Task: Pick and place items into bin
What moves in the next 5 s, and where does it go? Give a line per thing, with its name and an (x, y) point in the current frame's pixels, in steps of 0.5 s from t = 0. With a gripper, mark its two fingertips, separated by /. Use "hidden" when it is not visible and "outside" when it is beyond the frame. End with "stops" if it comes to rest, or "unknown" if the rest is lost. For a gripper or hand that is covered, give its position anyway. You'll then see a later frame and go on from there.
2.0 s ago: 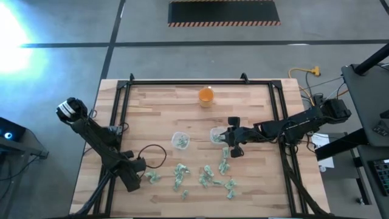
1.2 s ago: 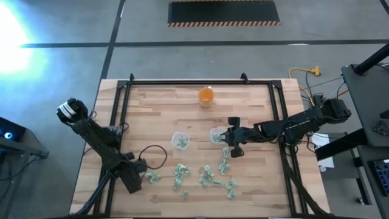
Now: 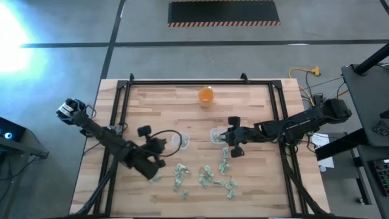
pale green wrapped candy: (226, 153) (226, 153) (226, 153) (226, 153) (226, 153) (226, 153) (226, 153) (226, 153) (228, 152) (235, 151) (236, 151)
robot's left gripper: (166, 139)/(166, 140) (181, 133)/(181, 133) (183, 135)/(183, 136) (182, 132)/(184, 139) (182, 137)/(183, 143) (182, 135)/(183, 142) (181, 141)/(181, 148) stops
robot's right gripper: (221, 138)/(221, 136) (222, 138)/(222, 135) (222, 138)/(222, 136) (222, 138)/(222, 136) (222, 138)/(222, 135) (222, 142)/(222, 140) (228, 158)/(227, 156) (224, 156)/(224, 153) (229, 155)/(228, 153) (238, 154)/(238, 152) (239, 154)/(237, 150)

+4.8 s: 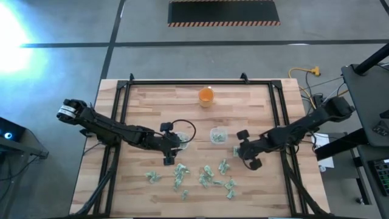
pale green wrapped candy: (236, 151) (236, 151) (236, 151) (237, 151) (238, 147) (227, 140) (220, 136) (216, 136) stops
robot's left gripper: (181, 141)/(181, 148) (181, 141)/(181, 148) (181, 141)/(182, 148) (181, 141)/(181, 148) (181, 141)/(181, 148) (181, 141)/(181, 148) (181, 142)/(181, 148) (181, 142)/(181, 148) (180, 146)/(180, 153) (161, 158)/(162, 165) (152, 171)/(153, 177)
robot's right gripper: (239, 154)/(238, 151) (238, 154)/(236, 148) (239, 154)/(237, 146) (241, 152)/(240, 148) (240, 150)/(240, 148) (228, 141)/(228, 140) (221, 135)/(221, 133) (219, 135)/(219, 133) (219, 137)/(219, 131) (221, 139)/(220, 134) (221, 140)/(221, 136)

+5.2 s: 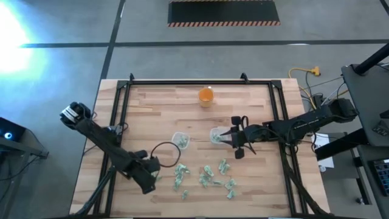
pale green wrapped candy: (156, 179) (156, 179) (156, 179) (156, 179) (156, 179) (156, 178) (156, 174) hidden (181, 138) (183, 139) (183, 141)
robot's left gripper: (151, 171)/(153, 178) (146, 172)/(148, 179) (144, 170)/(146, 176) (147, 170)/(148, 176) (147, 170)/(148, 175) (147, 173)/(147, 173) (153, 163)/(153, 163) (172, 139)/(172, 139) (176, 132)/(176, 132) (179, 136)/(179, 136) (179, 135)/(180, 137)

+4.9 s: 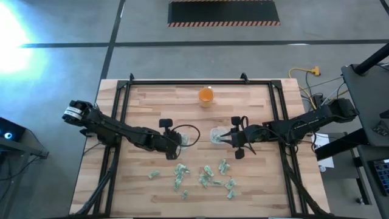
pale green wrapped candy: (222, 165) (222, 165) (222, 165) (222, 165) (222, 165) (223, 165) (223, 165) (222, 163) (221, 146) (220, 135) (219, 135)
robot's right gripper: (221, 140)/(221, 137) (223, 145)/(222, 143) (226, 158)/(226, 156) (224, 162)/(223, 159) (225, 164)/(223, 158) (225, 163)/(223, 159) (224, 161)/(224, 161) (223, 160)/(223, 160) (222, 136)/(222, 136) (222, 131)/(222, 131) (223, 130)/(223, 128)

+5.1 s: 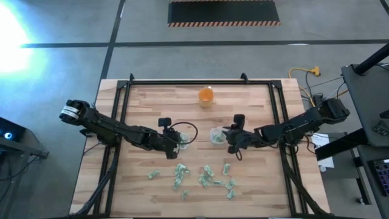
pale green wrapped candy: (154, 175) (154, 175) (154, 175) hidden (154, 175) (154, 175) (154, 175) (155, 175) hidden (180, 142) (182, 142)
robot's left gripper: (180, 133)/(180, 137) (177, 141)/(177, 145) (164, 157)/(164, 161) (155, 171)/(156, 175) (152, 171)/(154, 174) (152, 172)/(153, 176) (152, 172)/(152, 174) (155, 172)/(155, 172) (173, 144)/(173, 145) (178, 133)/(178, 133) (178, 133)/(179, 138)

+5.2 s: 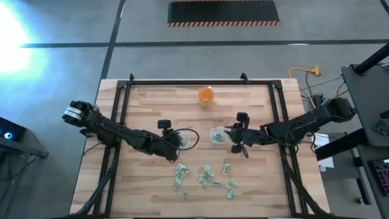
pale green wrapped candy: (226, 168) (226, 168) (226, 168) (226, 168) (226, 168) (226, 168) (226, 165) (223, 154) (219, 137) stops
robot's right gripper: (224, 131)/(225, 128) (228, 159)/(227, 157) (226, 168)/(225, 166) (226, 174)/(223, 169) (225, 175)/(222, 169) (226, 171)/(225, 168) (224, 168)/(224, 168) (220, 156)/(220, 156) (217, 134)/(217, 134) (217, 131)/(217, 131) (217, 132)/(217, 130)

